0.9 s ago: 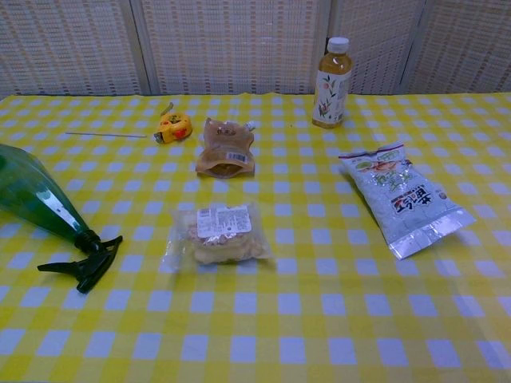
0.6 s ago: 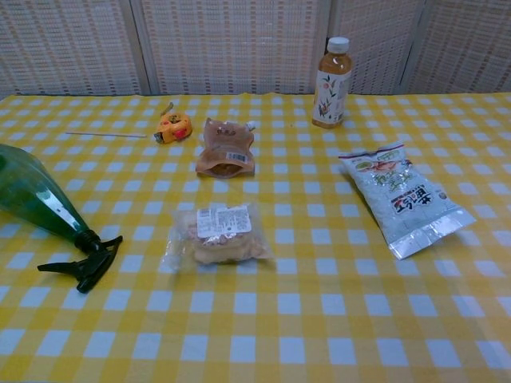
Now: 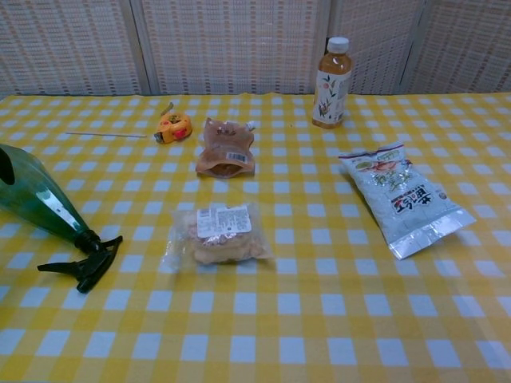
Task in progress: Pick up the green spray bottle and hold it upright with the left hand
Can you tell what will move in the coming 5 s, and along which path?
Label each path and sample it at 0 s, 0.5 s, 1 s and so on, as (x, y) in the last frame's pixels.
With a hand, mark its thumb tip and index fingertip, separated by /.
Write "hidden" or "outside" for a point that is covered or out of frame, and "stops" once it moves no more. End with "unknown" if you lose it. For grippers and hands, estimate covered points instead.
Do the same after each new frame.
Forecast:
green spray bottle: (42, 207) (42, 207) (42, 207) (41, 207) (39, 202) (32, 180) (27, 160) (32, 135) (32, 145) (35, 150) (37, 150)
left robot hand: (0, 227)/(10, 183) (50, 246)/(93, 200) (65, 251)/(105, 216) (69, 250)/(105, 220) (71, 239)/(93, 220) (68, 213)/(82, 195) outside outside outside outside outside

